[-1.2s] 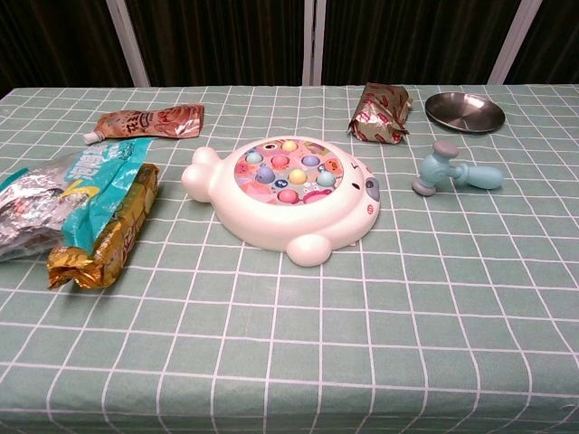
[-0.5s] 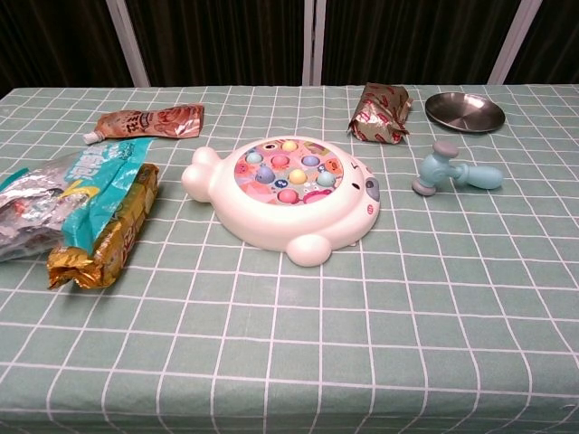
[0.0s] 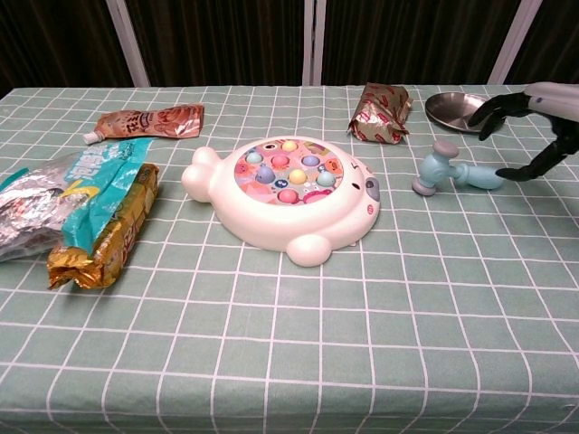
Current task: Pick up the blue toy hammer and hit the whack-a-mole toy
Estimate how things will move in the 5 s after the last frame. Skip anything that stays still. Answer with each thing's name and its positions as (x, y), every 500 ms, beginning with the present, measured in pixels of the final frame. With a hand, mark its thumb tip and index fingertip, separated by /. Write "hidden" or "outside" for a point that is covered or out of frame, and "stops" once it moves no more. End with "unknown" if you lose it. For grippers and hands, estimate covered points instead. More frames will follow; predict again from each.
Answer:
blue toy hammer: (454, 172) (454, 172) (454, 172) (454, 171) (453, 169) (457, 158) (437, 121) (361, 137) (352, 117) (332, 113) (314, 118)
five-fingered robot hand: (497, 173)/(480, 138) (459, 180)/(454, 159) (451, 180)/(451, 163) (449, 178)/(450, 162) (447, 175)/(450, 162) (450, 163)/(453, 151) (432, 130)/(435, 114) (359, 145)/(356, 128) (348, 128)/(347, 111) (327, 123)/(327, 108) (310, 127)/(310, 112)

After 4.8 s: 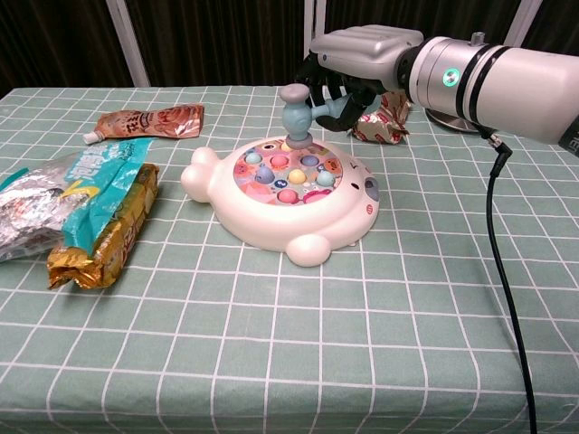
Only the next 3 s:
blue toy hammer: (322, 111) (303, 129) (308, 111) (326, 93) (410, 110) (445, 151) (449, 167)
five-fingered robot hand: (318, 119)/(318, 105) (299, 137)/(299, 123) (303, 118)/(305, 103) (319, 100)/(321, 86) (402, 118)/(406, 102) (440, 157)/(443, 143) (445, 173)/(431, 153)

